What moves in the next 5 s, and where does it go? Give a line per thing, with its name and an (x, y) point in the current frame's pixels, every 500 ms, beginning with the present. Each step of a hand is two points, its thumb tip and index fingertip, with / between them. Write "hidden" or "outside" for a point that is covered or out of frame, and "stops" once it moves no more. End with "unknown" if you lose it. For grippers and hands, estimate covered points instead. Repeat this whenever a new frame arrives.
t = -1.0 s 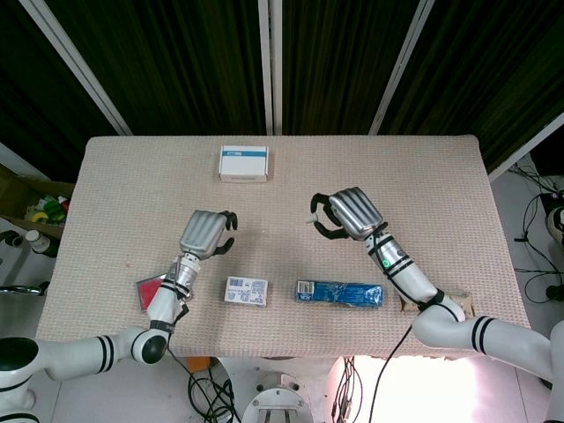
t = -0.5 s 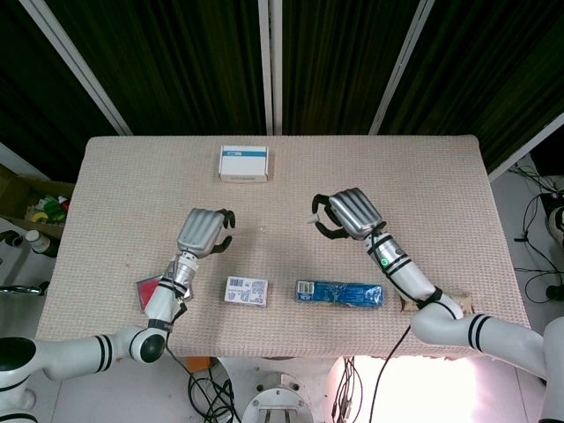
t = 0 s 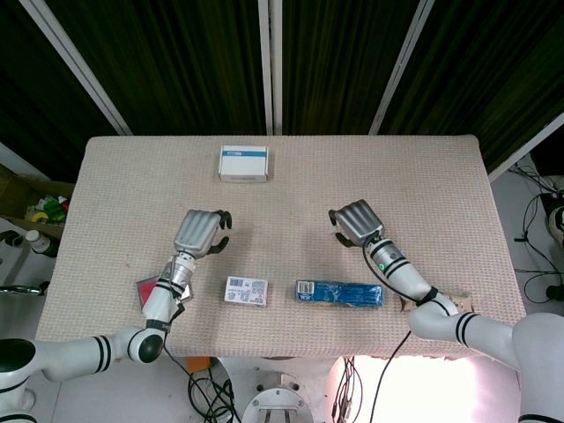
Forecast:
right hand: (337, 234)/(334, 224) (340, 232)/(333, 221) (340, 231)/(331, 219) (353, 231)/(344, 210) (352, 229)/(346, 220) (346, 235)/(339, 226) (346, 240)/(339, 231) (349, 241)/(340, 219) (344, 246)/(337, 226) (342, 239)/(337, 227) (342, 236)/(339, 226)

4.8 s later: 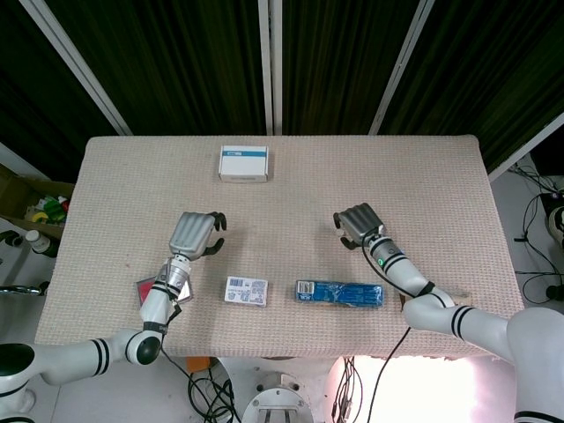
small white stopper: (340, 233) (341, 229) (319, 222) (298, 217) (290, 219) (286, 220) (285, 220) (277, 224) (273, 230) (277, 240) (280, 240)
clear test tube: (226, 233) (226, 233) (241, 232) (255, 231) (262, 232) (265, 232) (263, 231) (253, 230) (247, 231) (253, 237) (256, 237)
left hand: (222, 239)/(224, 229) (223, 239)/(225, 228) (239, 238)/(240, 228) (252, 238)/(253, 228) (258, 239)/(260, 228) (263, 239)/(264, 228) (261, 238)/(263, 226) (251, 237)/(253, 226) (242, 237)/(245, 227) (241, 244)/(246, 229) (237, 253)/(248, 218)
right hand: (342, 238)/(338, 227) (342, 234)/(339, 224) (321, 227)/(317, 216) (302, 222)/(298, 210) (294, 224)/(290, 213) (291, 225)/(285, 214) (289, 225)/(285, 214) (310, 226)/(302, 199) (339, 229)/(329, 189) (391, 238)/(389, 198) (409, 245)/(411, 206)

